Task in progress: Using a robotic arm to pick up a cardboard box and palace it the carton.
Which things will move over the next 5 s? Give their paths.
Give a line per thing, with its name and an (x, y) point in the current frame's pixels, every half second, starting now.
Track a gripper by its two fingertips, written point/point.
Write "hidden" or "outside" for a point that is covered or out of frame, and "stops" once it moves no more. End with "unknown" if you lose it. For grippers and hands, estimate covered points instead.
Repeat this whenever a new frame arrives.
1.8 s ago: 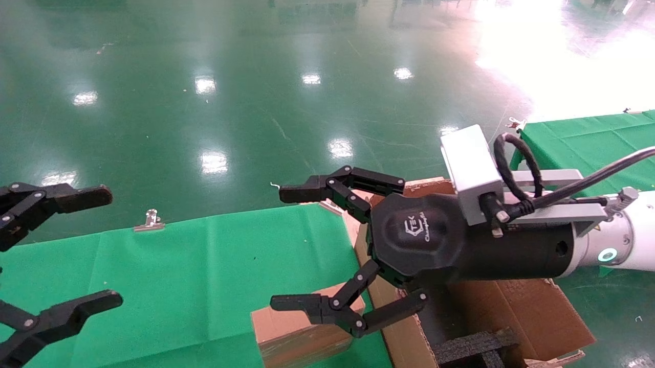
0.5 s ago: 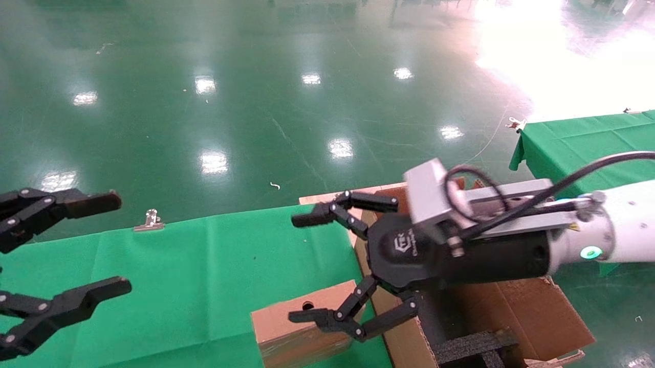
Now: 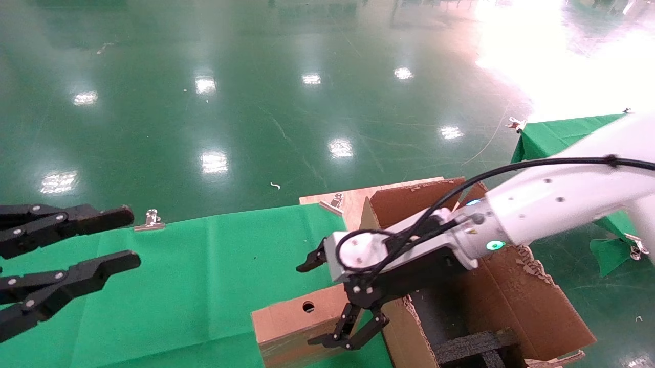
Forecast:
small cardboard box: (308, 327) (308, 327) (308, 329) (309, 330) (308, 328) (310, 289) (340, 181) (404, 203) (468, 226) (480, 234) (496, 246)
robot's left gripper: (53, 279)/(46, 226) (58, 258)/(56, 241) (58, 253)/(57, 245) (57, 265)/(53, 235) (48, 289)/(40, 220) (36, 306)/(27, 212) stops
robot's right gripper: (310, 337)/(300, 279) (335, 340)/(316, 291) (343, 335)/(321, 289) (340, 333)/(321, 293) (333, 327)/(322, 302) (328, 282)/(322, 267) (355, 175)/(351, 159) (452, 170)/(451, 155) (501, 219)/(500, 205) (501, 225)/(504, 213) (513, 233)/(520, 226)

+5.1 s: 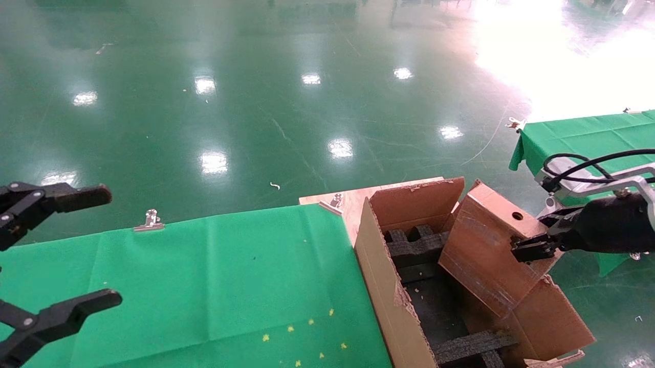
small cardboard box: (499, 248) (502, 249) (507, 253) (506, 257) (496, 263) (487, 269) (482, 279) (481, 288) (480, 290) (472, 296) (467, 299)
robot's right gripper: (513, 235)/(521, 228) (516, 232)/(524, 227) (519, 236)/(529, 233) (519, 238)/(528, 236) (506, 244)/(515, 242) (493, 253)/(501, 251) (486, 268)/(494, 266) (482, 286)/(490, 283) (480, 291)/(489, 288) (480, 280)/(494, 276) (459, 226)/(486, 219)

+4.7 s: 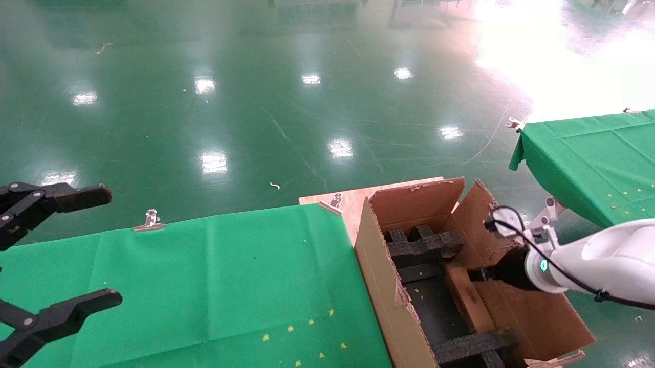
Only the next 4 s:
robot's right gripper: (476, 266)/(496, 261) (431, 193)/(462, 185) (363, 149)/(397, 141) (349, 168)/(381, 157) (316, 207)/(344, 185) (287, 243)/(308, 205) (271, 276)/(282, 212) (276, 299)/(278, 209) (276, 298)/(278, 209)

